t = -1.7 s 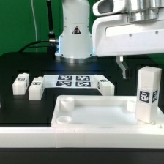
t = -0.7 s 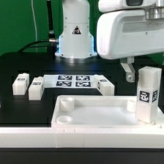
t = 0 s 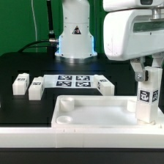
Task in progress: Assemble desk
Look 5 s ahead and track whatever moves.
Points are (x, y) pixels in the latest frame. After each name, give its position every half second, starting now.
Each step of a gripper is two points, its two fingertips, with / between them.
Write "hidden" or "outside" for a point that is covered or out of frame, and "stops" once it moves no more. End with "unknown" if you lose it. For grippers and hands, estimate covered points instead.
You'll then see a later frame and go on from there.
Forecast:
white square tabletop: (106, 116) (106, 116) (106, 115) (106, 115) (105, 115) (101, 115) (101, 115) (101, 114) (100, 114) (100, 114) (103, 113)
white desk leg: (148, 95) (148, 95) (147, 95) (147, 95) (144, 95) (141, 96) (141, 96) (141, 96) (140, 96) (140, 95) (143, 95)
gripper: (145, 80)/(153, 77) (144, 80)/(153, 77) (140, 80)/(154, 78) (139, 79)/(155, 78) (138, 79)/(154, 79) (130, 80)/outside (133, 82)/(162, 77) (134, 84)/(155, 78) (139, 83)/(148, 80) (138, 82)/(149, 80) (140, 82)/(154, 81)

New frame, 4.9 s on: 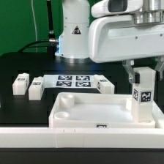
white desk leg: (143, 95) (144, 94) (146, 94) (145, 95) (145, 95) (145, 95) (145, 95) (145, 95) (142, 96) (144, 96) (147, 95)
gripper: (138, 83)/(152, 81) (139, 82)/(155, 81) (138, 81)/(154, 82) (136, 81)/outside (136, 81)/outside (140, 82)/(163, 77) (141, 83)/(154, 77) (142, 83)/(150, 79) (141, 82)/(149, 80) (139, 82)/(152, 80) (140, 81)/(156, 81)

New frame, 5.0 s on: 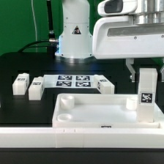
white square tabletop: (106, 114) (105, 114) (105, 114) (103, 113) (103, 113) (103, 113) (103, 113) (103, 113) (102, 112) (99, 111) (97, 109)
white desk leg: (147, 95) (146, 95) (144, 95) (145, 95) (145, 95) (145, 95) (145, 95) (146, 94) (144, 94) (139, 94) (134, 94)
gripper: (140, 81)/(156, 81) (138, 80)/(153, 81) (140, 79)/(152, 81) (133, 80)/outside (133, 81)/outside (135, 82)/outside (136, 83)/(162, 78) (143, 81)/(155, 79) (141, 81)/(155, 80) (138, 81)/(154, 81) (129, 80)/(144, 82)

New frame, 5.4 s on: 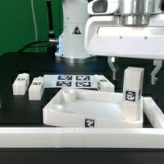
gripper: (122, 80)/(147, 82) (122, 65)/(154, 66) (117, 63)/(149, 63) (114, 66)/(144, 66) (110, 70)/(138, 69) (106, 71)/(133, 70) (106, 73)/(131, 70) (103, 78)/(127, 75) (102, 80)/(125, 78) (101, 85)/(123, 80) (100, 84)/(121, 79)

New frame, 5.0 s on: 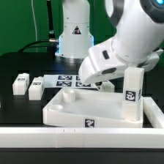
white square tabletop: (96, 109) (96, 109) (96, 109) (96, 109) (95, 109) (94, 108) (93, 108) (92, 108) stops
white desk leg: (133, 94) (133, 94) (133, 94) (132, 94) (130, 95) (126, 96) (123, 97) (119, 97) (115, 97) stops
white desk leg: (104, 86) (104, 86) (104, 86) (104, 86) (104, 86) hidden hidden hidden (98, 71) (91, 59) (86, 55)
gripper: (100, 84)/(121, 79) (98, 83)/(118, 78) (96, 85)/(116, 80) (94, 86)/(114, 82) (94, 84)/(114, 81) (94, 84)/(114, 81) (100, 83)/(108, 82) (97, 76)/(107, 74) (92, 65)/(102, 64) (89, 61)/(99, 60) (79, 49)/(91, 47)

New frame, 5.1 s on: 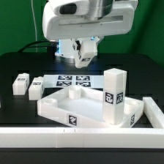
white desk leg: (86, 54) (84, 51) (80, 53) (72, 56) (64, 60) (53, 65) (51, 67) (47, 69) (50, 70) (52, 72) (51, 74)
gripper: (79, 49)/(90, 48) (77, 44)/(89, 42) (73, 44)/(85, 44) (64, 45)/(77, 45) (57, 51)/(70, 51) (46, 56)/(59, 56) (42, 57)/(55, 57) (40, 60)/(53, 60) (45, 61)/(58, 61) (45, 61)/(58, 62) (45, 64)/(58, 64)

